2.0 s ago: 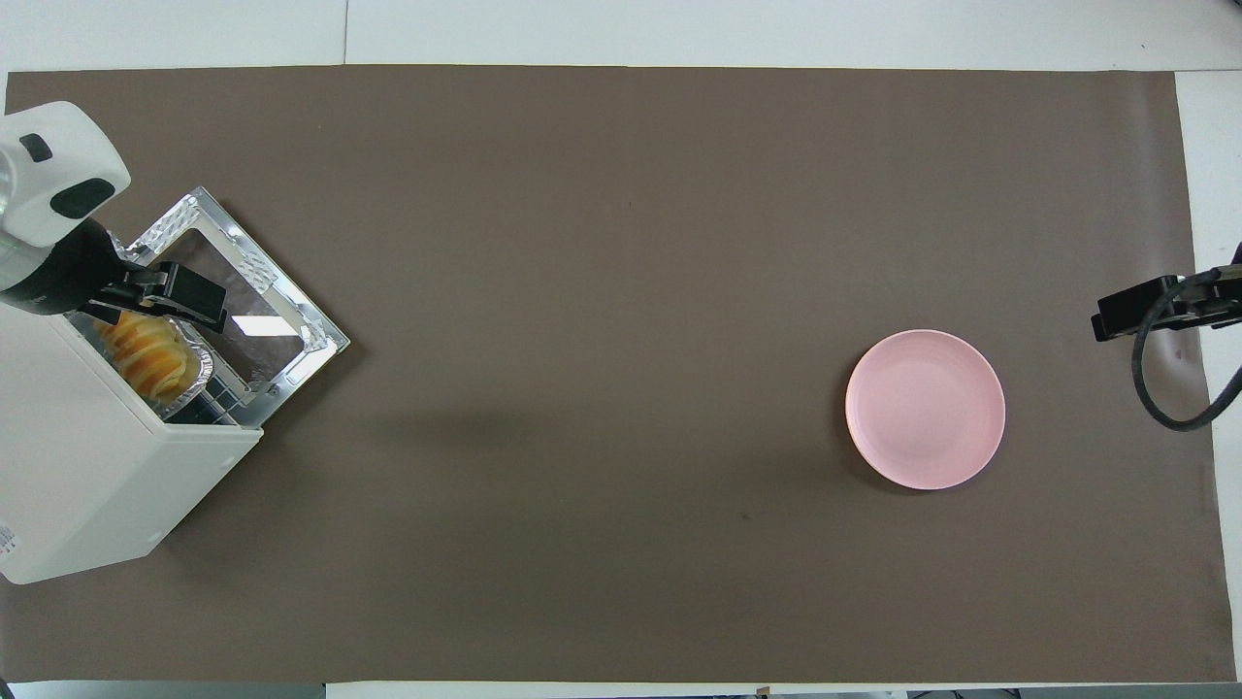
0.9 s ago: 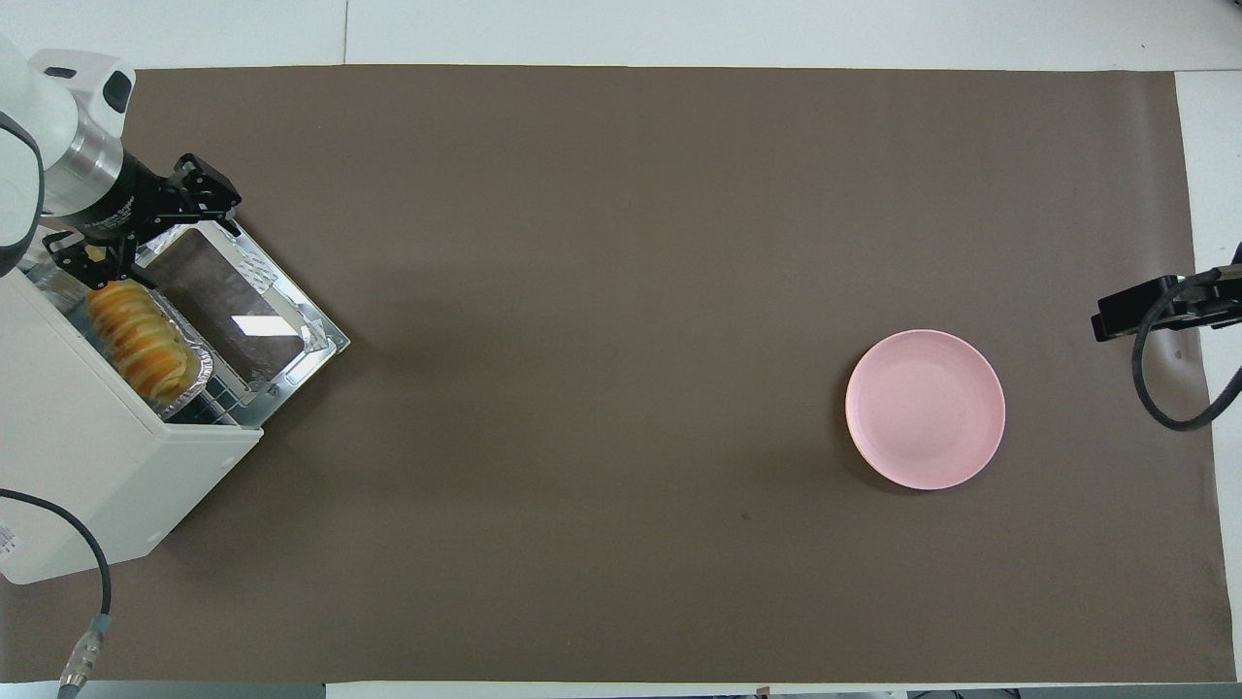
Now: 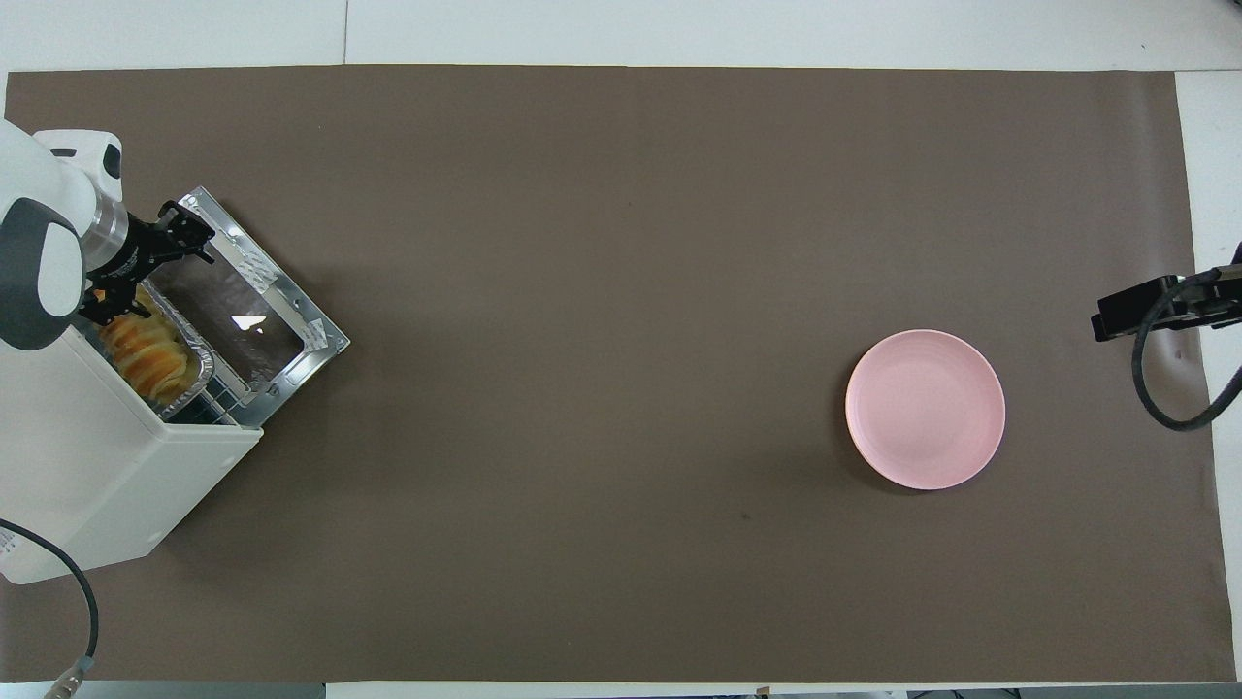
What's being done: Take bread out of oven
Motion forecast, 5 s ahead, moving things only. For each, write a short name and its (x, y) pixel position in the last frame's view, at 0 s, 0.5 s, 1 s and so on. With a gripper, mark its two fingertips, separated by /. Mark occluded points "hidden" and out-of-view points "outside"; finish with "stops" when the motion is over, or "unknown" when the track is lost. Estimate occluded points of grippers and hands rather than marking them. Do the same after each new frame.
aluminium foil tray: (138, 340) (138, 340) (149, 340) (250, 316) (448, 323) (602, 340) (647, 348) (674, 352) stops
golden ridged bread: (142, 340) (142, 340) (151, 336) (256, 303) (453, 318) (606, 337) (653, 347) (680, 352) stops
robot's left gripper: (201, 255)/(141, 306) (190, 281)/(154, 312) (178, 304)/(177, 305) (284, 244)/(283, 245) (508, 287)/(507, 288) (657, 339)/(656, 339) (702, 343)/(700, 343) (727, 336)/(706, 340) (608, 257)/(525, 284) (95, 325)/outside (85, 388)/outside
robot's right gripper: (1211, 315)/(1103, 327) (1211, 315)/(1103, 327) (1211, 315)/(1103, 327) (1211, 315)/(1103, 327) (1211, 315)/(1103, 327) (1211, 315)/(1103, 327) (1211, 316)/(1103, 328) (1210, 316)/(1102, 328) (1197, 312)/(1089, 326) (949, 282)/(857, 299) (776, 294)/(701, 307)

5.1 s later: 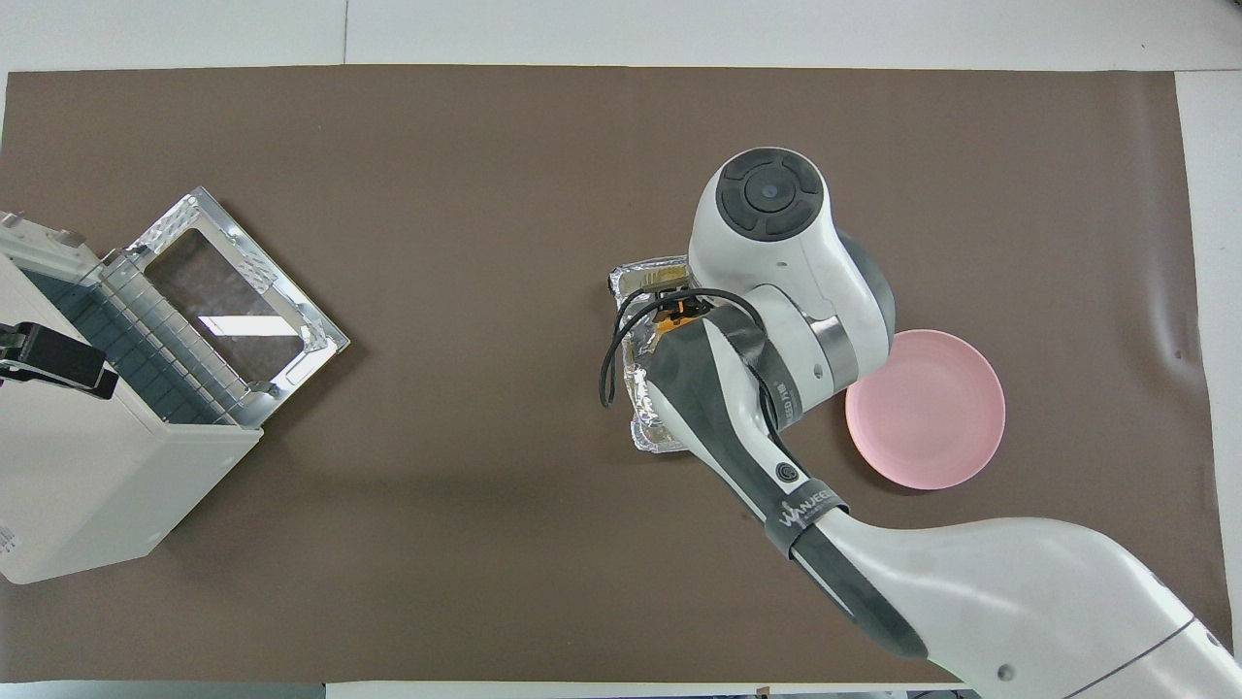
aluminium foil tray: (677, 353) (677, 353) (680, 351) (681, 347) (683, 342) (837, 257) (901, 223) (903, 201) (890, 196) stops
golden ridged bread: (683, 355) (683, 355) (688, 353) (691, 349) (695, 342) (849, 256) (913, 220) (907, 201) (887, 199) stops
robot's left gripper: (101, 385)/outside (128, 383)/(26, 370) (184, 376)/(82, 360) (173, 374)/(69, 359) stops
robot's right gripper: (754, 301)/(681, 314) (751, 302)/(684, 312) (737, 305)/(697, 311) (717, 305)/(714, 306) (721, 298)/(718, 298) (881, 209)/(878, 210) (946, 176)/(943, 176) (943, 152)/(935, 152) (963, 169)/(902, 179) (938, 173)/(871, 185) (930, 181)/(865, 190)

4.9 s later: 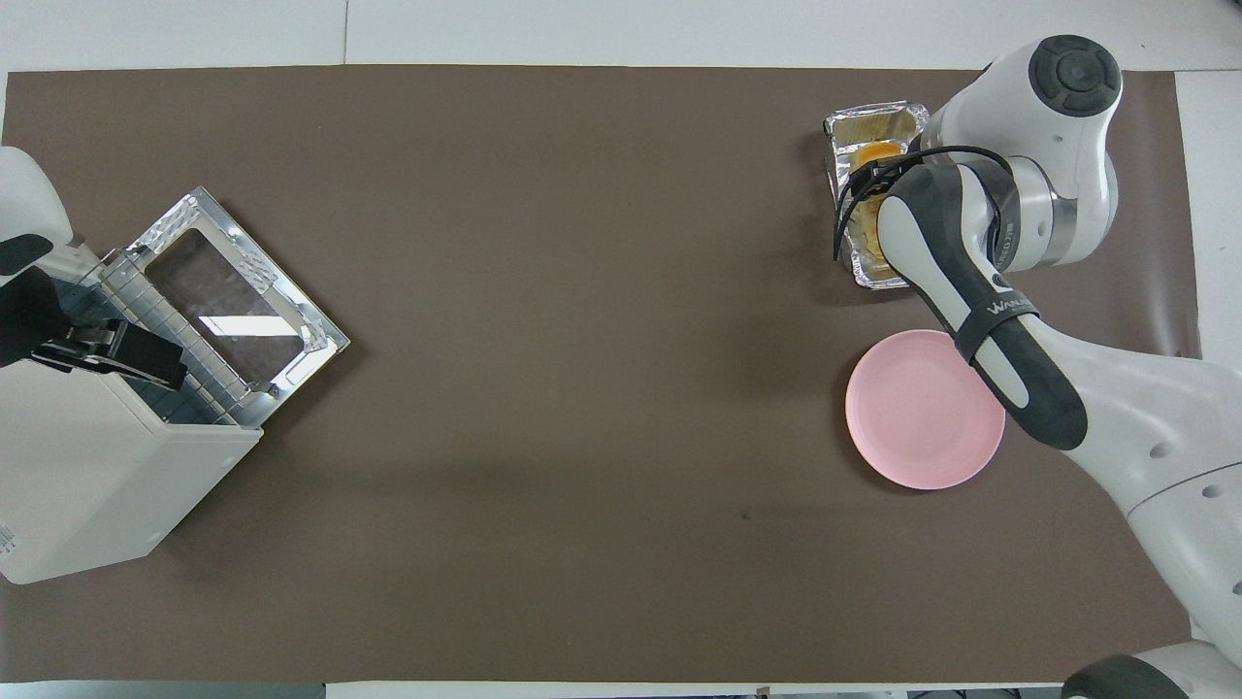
golden ridged bread: (885, 200) (885, 200) (885, 200) (883, 200) (910, 199) (925, 301) (918, 350) (906, 386) (898, 410) stops
robot's right gripper: (930, 182)/(864, 191) (923, 179)/(858, 188) (917, 195)/(855, 202) (894, 199)/(873, 201) (918, 194)/(908, 195) (936, 299)/(926, 300) (915, 402)/(905, 403) (914, 409)/(901, 410) (961, 397)/(899, 402) (1074, 336)/(975, 352) (1201, 317)/(1091, 347)

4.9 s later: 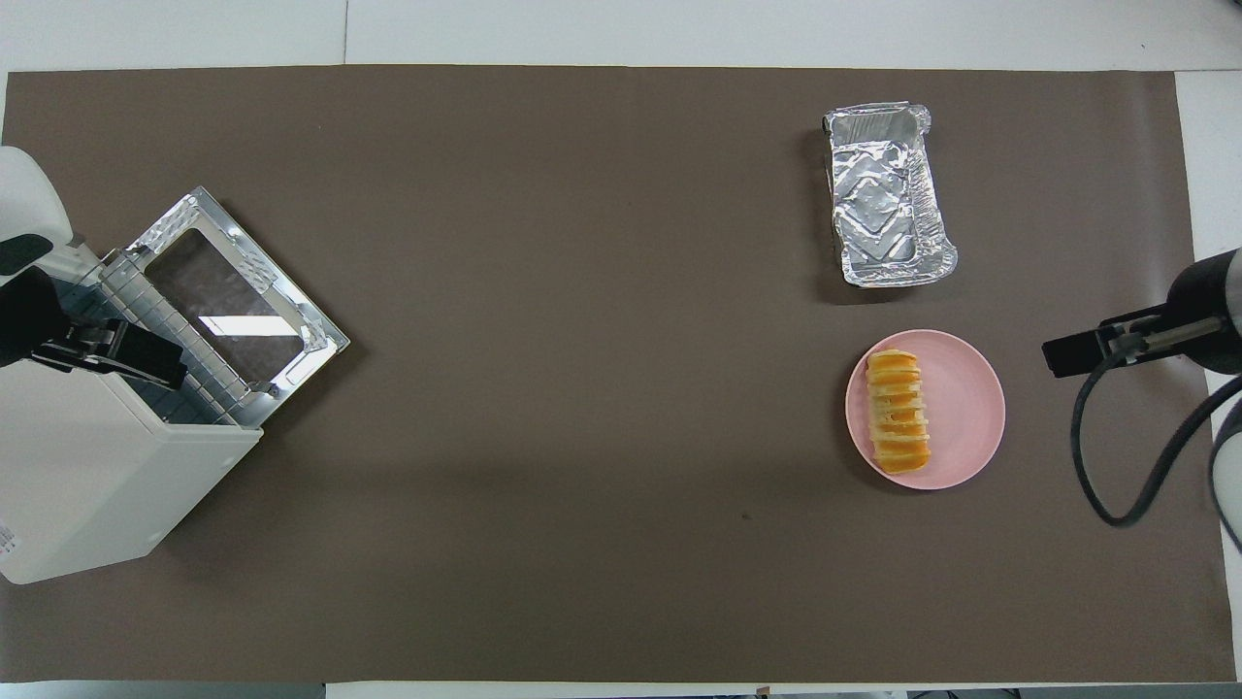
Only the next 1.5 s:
robot's right gripper: (1158, 326)/(1052, 355) outside/(1158, 338) outside/(1146, 336) outside/(1142, 333)

